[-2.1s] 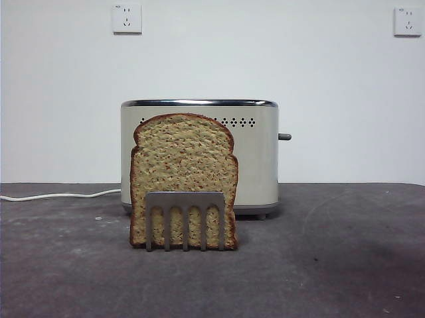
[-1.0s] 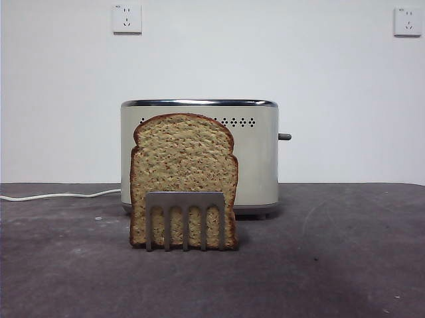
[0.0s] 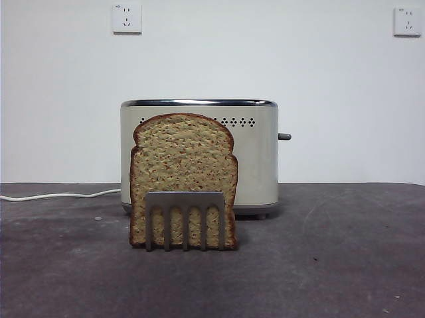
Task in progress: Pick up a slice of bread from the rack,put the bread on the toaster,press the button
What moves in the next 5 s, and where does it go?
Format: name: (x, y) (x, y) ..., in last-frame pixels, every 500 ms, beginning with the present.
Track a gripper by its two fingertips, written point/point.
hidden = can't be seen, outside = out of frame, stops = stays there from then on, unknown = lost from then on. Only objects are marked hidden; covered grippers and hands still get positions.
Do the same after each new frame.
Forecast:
slice of bread: (184, 182) (184, 182) (184, 182) (184, 182) (183, 184) (188, 152) (195, 5) (188, 31) (198, 70) (198, 98) (192, 114)
left gripper: outside outside outside (182, 139)/(188, 129) (186, 133)/(188, 131) (191, 107)/(193, 104) outside outside (199, 36)/(201, 35) (202, 64)/(203, 63) (199, 29)/(183, 23)

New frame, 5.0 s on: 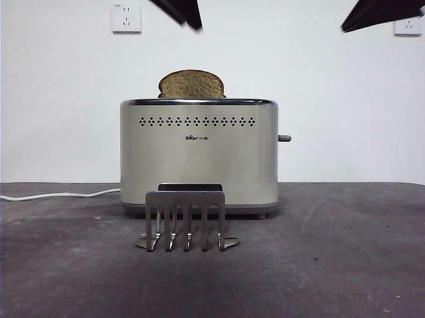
slice of bread: (192, 114) (192, 114) (192, 114) (192, 123) (193, 137) (193, 138) (193, 124) (193, 109) (191, 113) stops
gray toaster lever: (286, 138) (286, 138) (286, 138) (285, 147) (285, 162) (285, 165) (285, 152) (285, 136) stops
right gripper: (342, 26)/(345, 31) (299, 90)/(301, 93) (281, 107)/(283, 110) (280, 138)/(282, 141) (281, 154)/(283, 158) (282, 157)/(284, 161) (285, 131)/(287, 135) (290, 96)/(292, 100) outside outside outside

